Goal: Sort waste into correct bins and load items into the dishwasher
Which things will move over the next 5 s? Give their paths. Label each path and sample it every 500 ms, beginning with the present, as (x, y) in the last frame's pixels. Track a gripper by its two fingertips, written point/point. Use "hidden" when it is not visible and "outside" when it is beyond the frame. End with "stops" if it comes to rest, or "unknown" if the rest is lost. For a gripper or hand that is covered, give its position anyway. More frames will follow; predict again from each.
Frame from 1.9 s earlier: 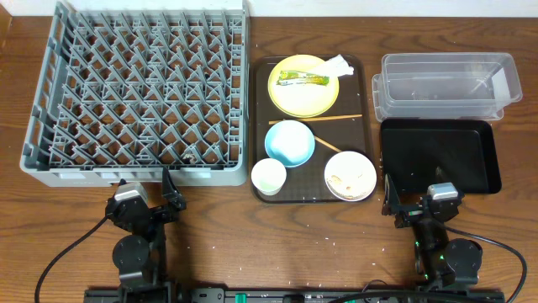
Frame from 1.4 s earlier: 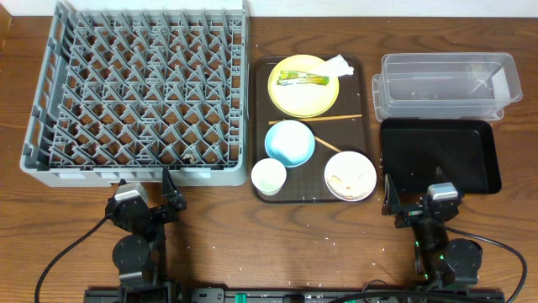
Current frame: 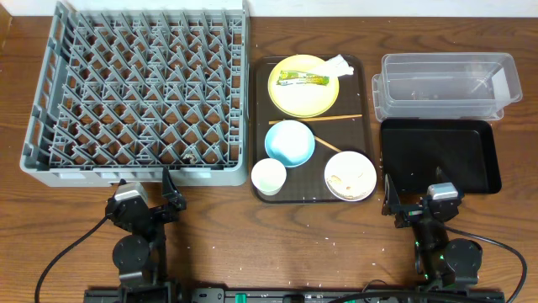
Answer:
green and yellow wrapper: (303, 79) (303, 79) (303, 79) (303, 79) (303, 79) (303, 79) (303, 79) (303, 79) (297, 86) (297, 94) (388, 50)
white paper napkin: (331, 69) (331, 69) (331, 69) (331, 69) (331, 69) (331, 69) (331, 69) hidden (316, 82) (314, 86) (401, 47)
robot's left gripper: (126, 182)/(164, 170) (126, 182)/(164, 170) (126, 182)/(164, 170) (119, 169)/(160, 158) (114, 151)/(157, 140) (121, 165)/(163, 153) (130, 187)/(170, 175) stops
robot's right gripper: (388, 175)/(435, 169) (390, 173)/(437, 167) (391, 171)/(438, 166) (401, 162)/(453, 156) (397, 124)/(447, 114) (336, 53)/(374, 45) (304, 57)/(334, 58) (296, 60)/(325, 77) (300, 78)/(319, 91) (311, 88)/(311, 88) (426, 40)/(426, 40)

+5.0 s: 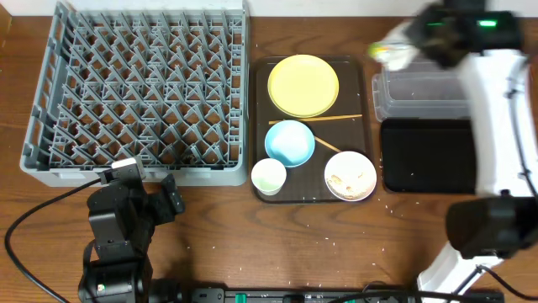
green and yellow wrapper: (388, 50) hidden hidden hidden (414, 88) stops
white paper napkin: (401, 47) hidden hidden hidden (437, 91) stops
pinkish white bowl: (350, 176) (350, 176) (350, 176) (350, 176) (350, 176) (350, 176) (377, 159) (411, 146) (439, 144) (447, 143) (453, 143)
rice and food scraps: (349, 178) (349, 178) (349, 178) (349, 178) (349, 178) (349, 178) (376, 161) (410, 152) (437, 156) (438, 165) (439, 170)
robot's right gripper: (426, 40)/(426, 40) (447, 70)/(460, 92) (438, 56)/(472, 81) (339, 133)/(374, 134) (312, 176)/(333, 172) (325, 184)/(325, 184) (329, 172)/(329, 172) (397, 135)/(397, 135) (418, 140)/(418, 140) (441, 136)/(441, 136) (463, 126)/(463, 126)

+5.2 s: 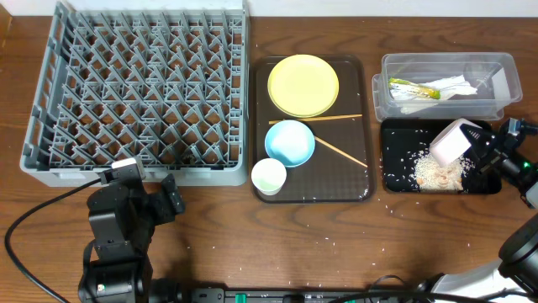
pinkish white bowl: (454, 142) (422, 142) (391, 141) (370, 148) (357, 160) (344, 173) stops
white cup: (269, 176) (269, 176) (269, 176) (269, 176) (269, 176) (269, 176) (269, 176) (269, 176) (271, 181) (296, 126) (298, 81)
robot's left gripper: (131, 190)/(171, 178) (131, 190)/(171, 178) (131, 190)/(171, 178) (131, 190)/(171, 178) (131, 190)/(171, 178) (131, 190)/(171, 178) (131, 190)/(171, 178) (131, 190)/(171, 178) (135, 190)/(175, 179) (162, 159)/(192, 145) (224, 112)/(225, 87)
robot's right gripper: (463, 126)/(463, 126) (442, 119)/(442, 119) (388, 117)/(388, 117) (325, 147)/(325, 147) (318, 178)/(318, 178) (306, 158)/(322, 159) (285, 144)/(306, 143) (280, 167)/(292, 166) (284, 180)/(284, 180) (313, 142)/(313, 142) (314, 74)/(314, 74)

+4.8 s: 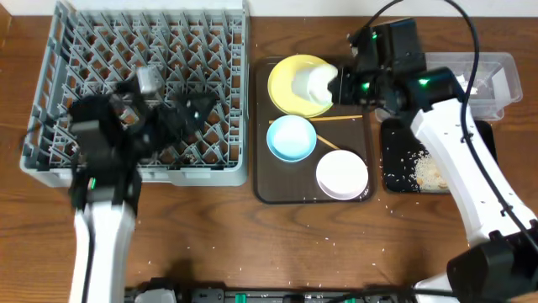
white cup: (314, 84) (274, 76) (245, 98) (235, 108) (228, 110) (228, 106) (228, 102) (216, 86) (191, 80) (193, 89) (208, 123)
robot's left gripper: (201, 107)/(215, 92) (233, 118)/(229, 91) (233, 118)/(229, 94) (233, 117)/(230, 95) (233, 118)/(229, 94) (233, 118)/(229, 94) (233, 115)/(231, 99) (216, 91)/(214, 80) (186, 92)/(189, 73) (172, 98)/(192, 81) (188, 127)/(215, 120)
robot's right gripper: (329, 84)/(329, 84) (282, 76)/(282, 76) (249, 96)/(249, 96) (236, 113)/(236, 113) (234, 107)/(234, 107) (232, 103)/(232, 103) (234, 106)/(234, 106) (277, 67)/(281, 67) (303, 57)/(312, 62) (328, 69)/(359, 70) (350, 80)/(389, 80)

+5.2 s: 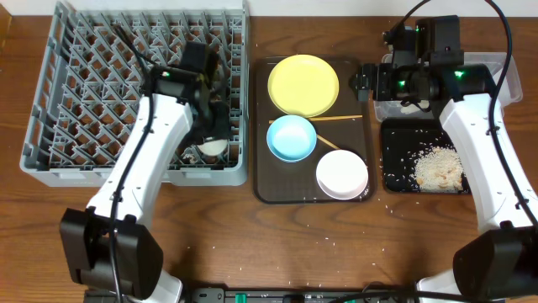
pinkish white bowl: (341, 175) (341, 175) (341, 175) (341, 175) (341, 175) (341, 175) (341, 175) (341, 175) (342, 174) (342, 173) (323, 135)
white cup: (213, 141) (215, 145) (215, 149) (213, 152) (219, 153) (219, 151) (218, 151) (218, 150) (218, 150) (218, 150) hidden
robot's left gripper: (194, 141)/(221, 136) (199, 145)/(226, 140) (201, 155)/(228, 150) (198, 159)/(225, 154) (197, 150)/(232, 144) (234, 125)/(269, 124) (292, 150)/(321, 153) (310, 174)/(331, 176) (320, 179)/(325, 179) (316, 173)/(318, 174) (236, 103)/(238, 103)
robot's right gripper: (351, 82)/(390, 81) (351, 82)/(390, 82) (351, 85)/(390, 86) (351, 85)/(390, 86) (351, 87)/(390, 87) (357, 81)/(396, 83) (378, 80)/(418, 88) (379, 84)/(419, 92) stops

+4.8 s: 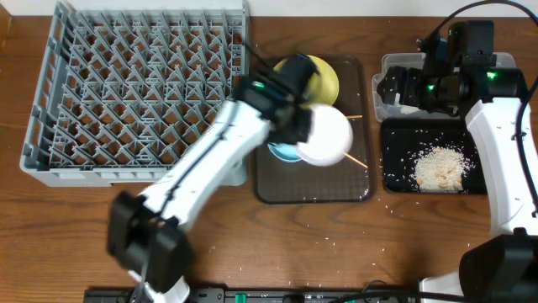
pinkish white bowl: (323, 135) hidden (183, 77) (196, 85) (210, 93) (219, 110) hidden (223, 115) stops
light blue bowl: (291, 138) (291, 138) (291, 138) (291, 138) (291, 138) (291, 138) (291, 138) (291, 138) (291, 138) (289, 120) (288, 105)
robot's left gripper: (289, 133)/(291, 133) (181, 70)/(183, 70) (167, 82)/(168, 82) (182, 91)/(183, 91) (187, 95)/(198, 95) (206, 110)/(228, 114) (239, 97)/(271, 98) (258, 146)/(279, 138) (267, 148)/(279, 143) (276, 145)/(277, 145) (241, 84)/(243, 84)

